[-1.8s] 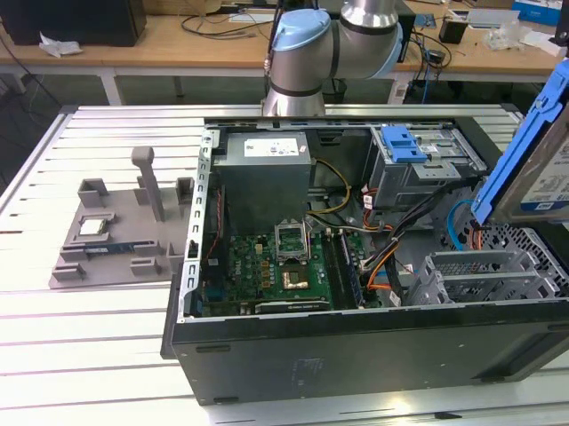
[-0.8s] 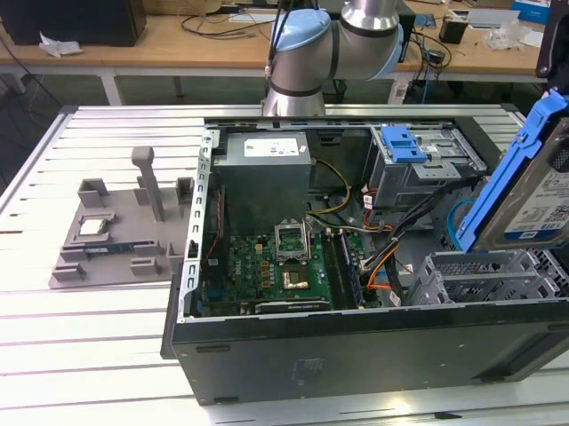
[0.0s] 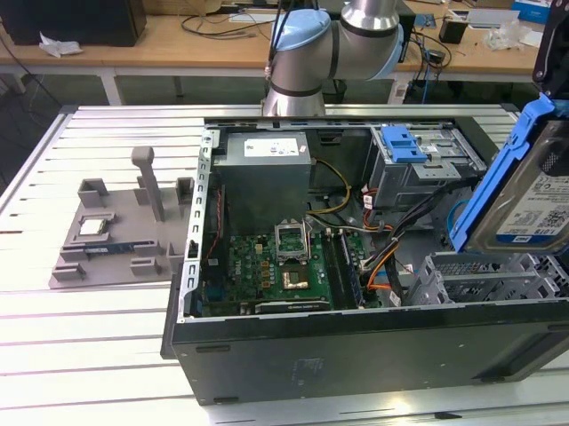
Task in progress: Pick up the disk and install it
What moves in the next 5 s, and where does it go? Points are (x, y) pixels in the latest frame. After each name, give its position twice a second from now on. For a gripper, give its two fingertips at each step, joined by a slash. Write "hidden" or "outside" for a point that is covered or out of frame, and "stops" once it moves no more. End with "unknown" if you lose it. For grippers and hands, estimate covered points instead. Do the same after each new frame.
hard drive in blue caddy: (534, 185) (533, 188) (532, 189) (531, 186) (531, 187) (531, 189) (529, 193) (527, 196) (523, 203) (520, 208) (516, 214)
black robot gripper: (542, 155)/(553, 169) (538, 161)/(549, 174) (533, 163)/(544, 176) (529, 162)/(540, 175) (529, 162)/(540, 175) (528, 164)/(539, 177) (526, 168)/(537, 181) (524, 172)/(535, 186) (520, 180)/(531, 193) (516, 185)/(527, 199) (512, 192)/(523, 206)

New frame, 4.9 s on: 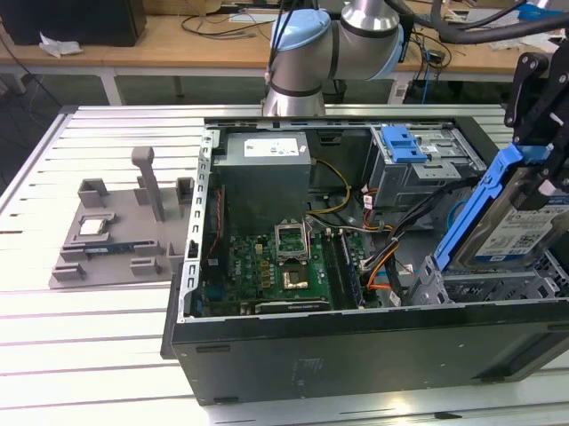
hard drive in blue caddy: (517, 213) (512, 220) (506, 229) (502, 236) (498, 244) (493, 252) (488, 259) (483, 266) (479, 273) (474, 280) (472, 283)
black robot gripper: (513, 191)/(524, 204) (508, 199)/(518, 212) (502, 208)/(512, 221) (497, 217)/(506, 229) (493, 222)/(503, 236) (489, 222)/(503, 239) (488, 220)/(503, 236) (488, 218)/(503, 232) (488, 215)/(503, 227) (488, 213)/(502, 223) (491, 212)/(506, 223)

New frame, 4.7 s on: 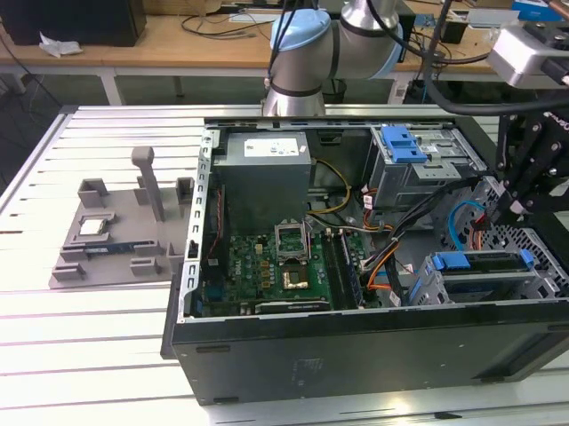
black robot gripper: (488, 212)/(502, 221) (493, 212)/(508, 224) (497, 212)/(514, 227) (502, 211)/(520, 230) (504, 211)/(523, 231) (503, 200)/(521, 219) (496, 196)/(513, 213) (493, 197)/(507, 211) (492, 200)/(503, 212) (491, 204)/(499, 213) (491, 206)/(496, 214)

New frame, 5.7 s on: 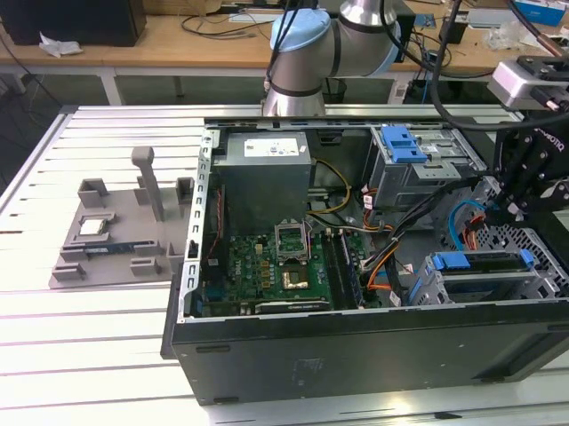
red and orange power cable: (477, 230) (482, 233) (485, 237) (486, 240) stops
black robot gripper: (493, 213)/(498, 221) (498, 226)/(503, 234) (499, 234)/(504, 242) (499, 242)/(504, 250) (495, 245)/(501, 253) (494, 247)/(500, 254) (494, 247)/(500, 254) (500, 237)/(506, 245) (505, 228)/(512, 237) (510, 219)/(518, 228) (511, 213)/(522, 225)

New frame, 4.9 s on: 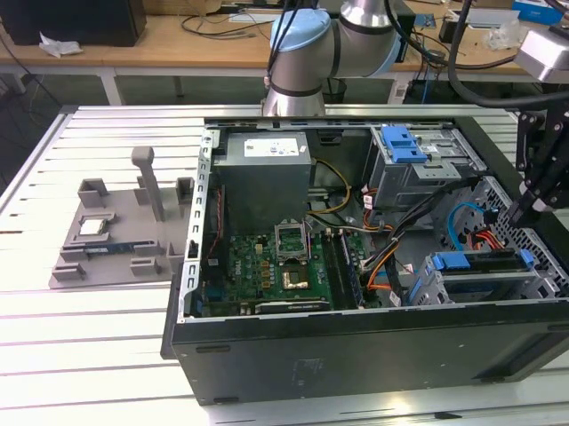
blue SATA cable: (464, 220) (464, 220) (464, 220) (464, 220) (464, 221) (465, 223) (467, 225) (466, 227) (466, 230) stops
black robot gripper: (512, 215)/(520, 225) (508, 208)/(531, 228) (497, 206)/(517, 224) (486, 214)/(501, 226) (487, 217)/(496, 226) (488, 220)/(494, 228) (488, 223)/(493, 231) (486, 230)/(492, 238) (484, 237)/(490, 245) (483, 244)/(488, 252) (482, 247)/(487, 255)

